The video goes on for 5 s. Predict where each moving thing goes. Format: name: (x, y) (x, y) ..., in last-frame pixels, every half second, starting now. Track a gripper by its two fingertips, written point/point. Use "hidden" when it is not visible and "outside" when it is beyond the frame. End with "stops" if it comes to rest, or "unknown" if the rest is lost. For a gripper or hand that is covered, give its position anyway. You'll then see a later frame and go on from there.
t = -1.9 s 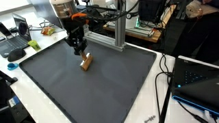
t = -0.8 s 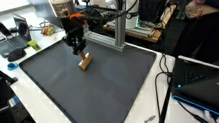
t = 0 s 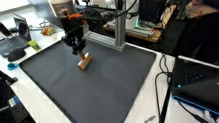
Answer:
wooden hand roller: (84, 60) (84, 60) (83, 60) (83, 60) (82, 60) (82, 60) (81, 60) (81, 60) (81, 60) (77, 58) (71, 56)
gripper: (81, 46)/(76, 50) (80, 46)/(76, 50) (80, 46)/(76, 50) (79, 46)/(75, 50) (79, 45)/(74, 50) (78, 45)/(73, 49) (77, 45)/(72, 49) (76, 45)/(72, 49) (76, 45)/(71, 49) (74, 44)/(69, 48) (68, 41)/(63, 45)

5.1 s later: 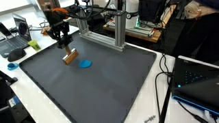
wooden hand roller: (70, 55) (70, 51) (74, 53) (79, 55) (82, 58) (81, 61) stops
gripper: (67, 41)/(62, 44) (66, 33)/(63, 36) (75, 36)/(76, 39) (76, 38)/(78, 41) (76, 43)/(80, 45) (75, 46)/(81, 49) (76, 47)/(82, 49) (75, 47)/(81, 49) (74, 47)/(80, 49) (75, 47)/(81, 49) (76, 46)/(82, 48)

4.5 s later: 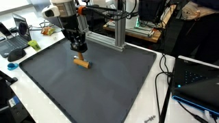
wooden hand roller: (81, 61) (82, 60) (83, 60) (83, 60) (84, 59) (85, 58) (90, 54) (92, 53) (92, 54) (87, 58) (84, 60)
gripper: (75, 47)/(81, 49) (76, 46)/(82, 48) (77, 46)/(83, 48) (77, 46)/(83, 47) (78, 45)/(84, 47) (79, 44)/(85, 46) (83, 42)/(89, 44) (85, 42)/(90, 43) (84, 40)/(90, 41) (80, 44)/(85, 46) (77, 46)/(82, 48)

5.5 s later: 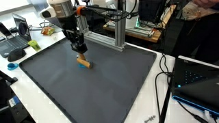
wooden hand roller: (83, 61) (82, 63) (80, 64) (80, 64) (83, 61) (86, 59) (89, 57) (91, 56) (88, 53) (87, 45) (92, 33)
gripper: (76, 47)/(81, 49) (74, 48)/(79, 51) (73, 49)/(78, 52) (73, 50)/(77, 52) (75, 48)/(80, 50) (76, 47)/(82, 49) (81, 45)/(86, 47) (82, 45)/(87, 46) (80, 42)/(85, 44) (74, 30)/(78, 32) (84, 14)/(89, 16)

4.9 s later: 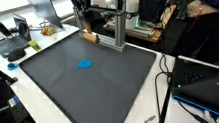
wooden hand roller: (90, 35) (100, 26) (105, 24) (109, 24) stops
gripper: (82, 16)/(87, 17) (94, 7)/(99, 7) (101, 5)/(107, 5) (104, 8)/(110, 9) (105, 8)/(111, 8) (104, 7)/(116, 8) (104, 6)/(115, 9) (103, 6)/(114, 9) (102, 3)/(114, 6) outside/(113, 2) outside

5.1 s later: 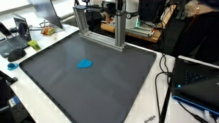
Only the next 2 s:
gripper: outside (105, 6)/(118, 7) (107, 8)/(120, 9) (101, 7)/(116, 7) (90, 14)/(102, 15)

